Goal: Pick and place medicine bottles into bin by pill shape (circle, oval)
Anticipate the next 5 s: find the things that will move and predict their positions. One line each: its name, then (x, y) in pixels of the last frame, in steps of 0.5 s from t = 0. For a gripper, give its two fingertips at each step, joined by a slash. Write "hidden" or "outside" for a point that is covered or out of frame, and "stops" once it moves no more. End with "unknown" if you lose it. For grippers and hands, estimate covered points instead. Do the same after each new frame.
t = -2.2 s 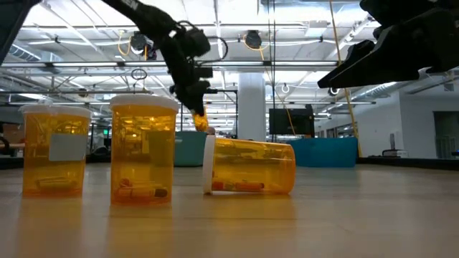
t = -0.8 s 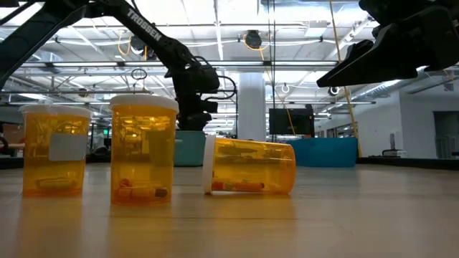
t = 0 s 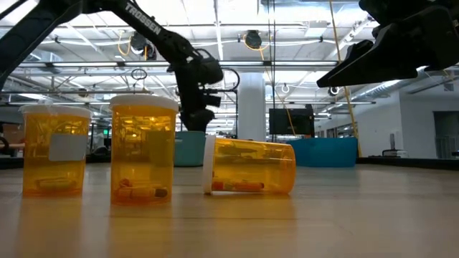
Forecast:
amber pill bottle: (249, 166) (249, 166) (249, 166) (249, 166) (248, 166) (252, 123) (260, 53) (270, 22) (281, 17) (288, 14) (288, 12)
robot's left gripper: (195, 137)/(202, 143) (206, 99)/(215, 100) (220, 99)/(225, 100) (200, 78)/(206, 75) (197, 74)/(203, 70) (201, 70)/(207, 64) (204, 63)/(209, 57) (217, 37)/(221, 26) (228, 7)/outside (242, 5)/outside (260, 10)/outside
robot's right gripper: (329, 84)/(319, 84) (350, 74)/(324, 89) (314, 112)/(285, 115) (295, 167)/(264, 164) (278, 199)/(263, 188) (275, 192)/(265, 187) (274, 102)/(264, 105) outside (301, 10)/(295, 22) (298, 25)/(293, 34) (297, 24)/(292, 33)

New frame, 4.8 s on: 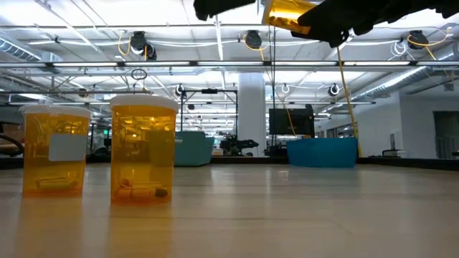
amber pill bottle: (288, 14) (288, 10) (288, 10) (288, 11) (278, 15) (243, 31) (208, 55) (193, 82) (185, 102) (182, 116) (179, 127)
robot's left gripper: outside (274, 20)/outside (279, 19)/outside (276, 18)/outside (274, 21)/outside (233, 29)/(237, 13) (198, 56)/(203, 51) (192, 89)/(197, 87) (194, 97)/(202, 96) (189, 114)/(201, 115) (181, 125)/(194, 126)
robot's right gripper: (298, 25)/(293, 34) (297, 22)/(292, 31) (297, 23)/(292, 32) (297, 23)/(292, 32) (300, 31)/(294, 40) (322, 64)/(308, 69) stops

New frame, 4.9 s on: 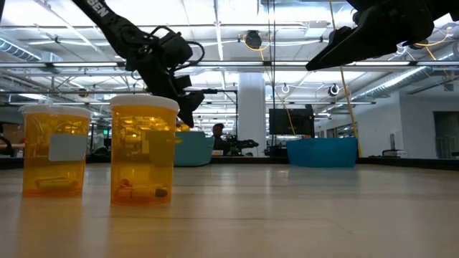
amber pill bottle: (143, 150) (143, 150) (143, 150) (143, 150) (143, 150) (143, 150) (143, 150) (143, 150) (143, 150) (145, 150) (168, 137)
robot's left gripper: (182, 125)/(194, 126) (179, 127)/(192, 127) (175, 130)/(188, 129) (175, 142)/(188, 143) (174, 136)/(190, 138) (184, 97)/(199, 95) (200, 69)/(210, 61) (201, 53)/(208, 41) (200, 39)/(205, 22) (205, 30)/(210, 12) (203, 19)/outside
robot's right gripper: (321, 63)/(308, 68) (321, 63)/(308, 68) (321, 63)/(308, 67) (319, 60)/(306, 65) (318, 58)/(305, 63) (314, 55)/(303, 64) (287, 100)/(270, 118) (208, 182)/(200, 185) (162, 207)/(173, 198) (155, 226)/(165, 211) (182, 185)/(185, 178)

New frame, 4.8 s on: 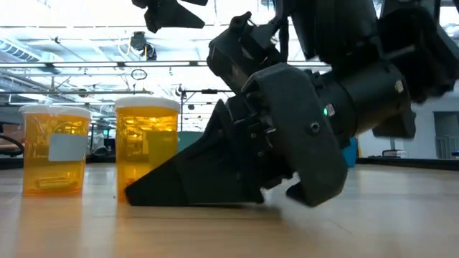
amber pill bottle: (148, 150) (199, 117) (251, 83) (272, 71) (271, 71) (271, 71) (271, 71) (271, 71) (271, 71) (261, 67) (248, 62)
robot's left gripper: (204, 25)/(207, 4) (196, 24)/(192, 2) (213, 24)/outside (238, 41)/(244, 10) (258, 67)/(274, 46) (261, 66)/(273, 51) (262, 65)/(273, 50) (263, 65)/(273, 50) (263, 65)/(273, 50) (263, 65)/(273, 50) (260, 69)/(269, 56)
robot's right gripper: (155, 208)/(163, 199) (243, 111)/(238, 114) (282, 91)/(282, 93) (282, 95)/(282, 96) (282, 94)/(282, 95) (283, 95)/(282, 96) (282, 94)/(282, 95) (282, 94)/(282, 95) (282, 94)/(282, 95) (280, 93)/(281, 94) (305, 103)/(299, 101)

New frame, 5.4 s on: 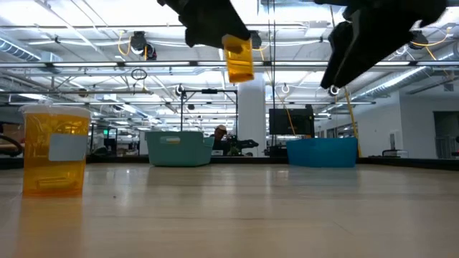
amber pill bottle: (238, 58) (217, 76) (201, 94) (200, 116) (199, 133) hidden hidden hidden hidden hidden hidden
robot's left gripper: (242, 52)/(248, 42) (212, 65)/(219, 60) (202, 89)/(211, 87) (199, 116)/(210, 117) (198, 128)/(209, 130) (195, 128)/(208, 130) (200, 106)/(211, 106) (187, 76)/(190, 71) (124, 40)/outside (94, 64)/(55, 24) (80, 85)/(63, 42)
robot's right gripper: (335, 88)/(324, 88) (345, 102)/(329, 100) (331, 97)/(318, 92) (321, 104)/(311, 96) (320, 109)/(311, 100) (320, 108)/(311, 100) (320, 108)/(311, 100) (317, 99)/(308, 97) (321, 82)/(309, 92) stops

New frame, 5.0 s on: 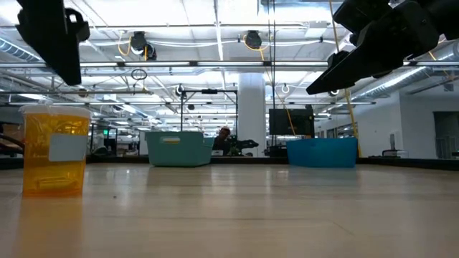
amber pill bottle with white label: (55, 150) (55, 150) (54, 150) (53, 150) (53, 150) (54, 150) (58, 150) (62, 150) (103, 135) (150, 101) (177, 76)
robot's left gripper: (80, 85)/(63, 42) (70, 113)/(76, 88) (60, 126)/(66, 105) (69, 125)/(74, 106) (72, 124)/(72, 105) (68, 134)/(61, 122) (59, 137)/(55, 132) (66, 138)/(61, 132) (99, 139)/(96, 134) (159, 85)/(158, 75) (180, 75)/(181, 70)

